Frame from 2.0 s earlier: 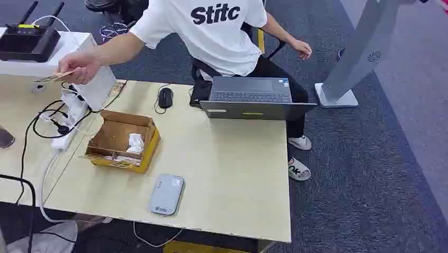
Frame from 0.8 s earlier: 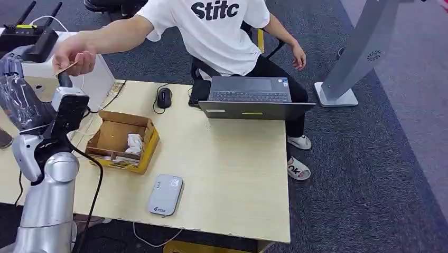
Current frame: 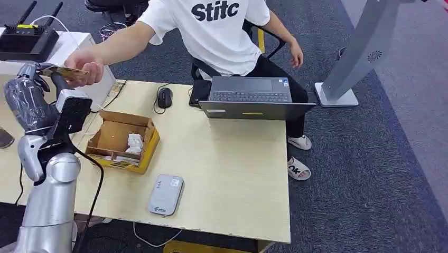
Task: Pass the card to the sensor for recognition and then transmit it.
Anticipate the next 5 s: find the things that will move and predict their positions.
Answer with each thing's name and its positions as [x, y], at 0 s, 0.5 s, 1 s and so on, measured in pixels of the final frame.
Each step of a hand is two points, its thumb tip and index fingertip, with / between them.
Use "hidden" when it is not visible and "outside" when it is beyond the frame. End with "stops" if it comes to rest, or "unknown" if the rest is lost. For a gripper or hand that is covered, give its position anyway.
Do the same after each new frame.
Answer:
gold card: [67, 72] [104, 108] [123, 126] [137, 140] [149, 150] [156, 161] [159, 172] [162, 176] [165, 180] [162, 179] [140, 147]
robot hand: [55, 73]/[55, 67] [96, 107]/[95, 101] [117, 126]/[118, 121] [134, 139]/[136, 133] [147, 148]/[149, 142] [154, 159]/[156, 154] [157, 171]/[160, 165] [161, 175]/[164, 169] [163, 178]/[167, 172] [161, 176]/[164, 170] [138, 147]/[141, 141]
human hand on the left: [72, 68]/[73, 78] [214, 64]/[209, 69] [211, 64]/[205, 68] [225, 67]/[222, 72] [232, 72]/[229, 77] [235, 74]/[233, 79] [236, 73]/[234, 79] [237, 72]/[234, 77] [216, 65]/[212, 70] [184, 48]/[182, 53] [141, 85]/[127, 95]
human hand on the right: [292, 64]/[297, 68] [277, 44]/[286, 45] [278, 46]/[285, 48] [276, 47]/[283, 50] [276, 48]/[283, 51] [276, 48]/[283, 51] [276, 48]/[284, 51] [277, 49]/[285, 51] [286, 63]/[290, 67] [288, 68]/[292, 73] [289, 67]/[292, 72]

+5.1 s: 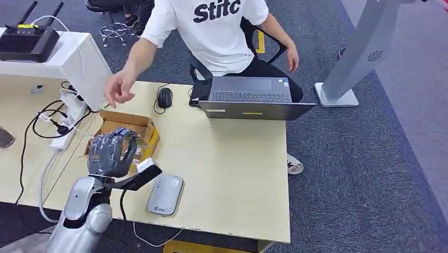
gold card: [134, 139] [120, 121] [119, 96] [133, 84] [139, 101] stops
robot hand: [133, 140]/[136, 134] [122, 123]/[125, 118] [119, 116]/[115, 97] [122, 130]/[110, 89] [115, 149]/[110, 107] [114, 164]/[110, 123] [112, 176]/[109, 136] [107, 179]/[101, 140] [108, 174]/[99, 135] [116, 169]/[109, 131] [122, 167]/[118, 137]
human hand on the left: [132, 96]/[114, 107] [127, 104]/[107, 108] [127, 98]/[115, 100] [135, 83]/[133, 87] [139, 85]/[134, 87] [146, 85]/[142, 88] [152, 85]/[148, 90] [153, 85]/[148, 90] [140, 91]/[135, 95] [134, 106]/[127, 109] [135, 117]/[127, 122]

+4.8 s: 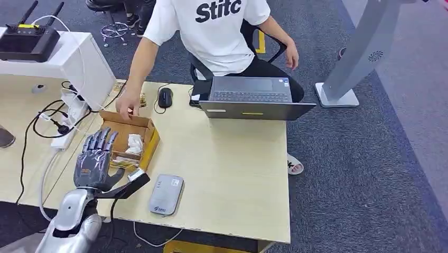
robot hand: [122, 169]/[116, 132] [122, 163]/[121, 143] [121, 164]/[122, 157] [120, 163]/[121, 156] [113, 158]/[115, 151] [111, 155]/[114, 148] [114, 158]/[109, 127] [120, 161]/[115, 123] [126, 163]/[124, 125] [129, 167]/[128, 131] [127, 172]/[128, 136]
human hand on the left: [136, 116]/[127, 120] [134, 120]/[126, 125] [134, 120]/[126, 126] [134, 120]/[126, 126] [134, 120]/[125, 126] [134, 120]/[126, 126] [134, 116]/[126, 121] [129, 115]/[123, 120] [124, 115]/[119, 121] [124, 130]/[111, 137] [114, 120]/[105, 128]

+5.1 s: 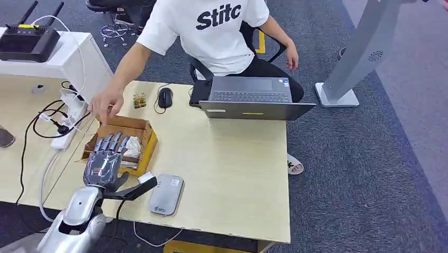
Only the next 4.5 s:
yellow cardboard box: [120, 145] [121, 145] [122, 146] [122, 146] [122, 145] [123, 140] [126, 133] stops
thin paper slip: [92, 161] [93, 163] [95, 164] [96, 164] [97, 164] hidden [105, 120] [112, 108] [138, 85] [227, 48]
robot hand: [127, 173]/[128, 137] [125, 173]/[128, 146] [125, 169]/[128, 155] [127, 167]/[129, 156] [128, 165]/[130, 156] [112, 144]/[114, 135] [100, 123]/[102, 114] [112, 116]/[113, 102] [122, 119]/[121, 86] [98, 110]/[90, 67]
human hand on the left: [112, 116]/[104, 124] [129, 117]/[118, 121] [129, 117]/[118, 122] [128, 117]/[118, 122] [127, 117]/[118, 122] [129, 112]/[120, 117] [123, 105]/[113, 108] [107, 102]/[97, 105] [139, 83]/[132, 88] [224, 45]/[223, 52]
human hand on the right: [288, 65]/[292, 70] [288, 65]/[292, 70] [288, 65]/[292, 70] [288, 65]/[292, 70] [288, 65]/[292, 70] [288, 65]/[292, 70] [288, 65]/[292, 70] [288, 65]/[292, 70] [277, 58]/[279, 66] [233, 28]/[230, 49]

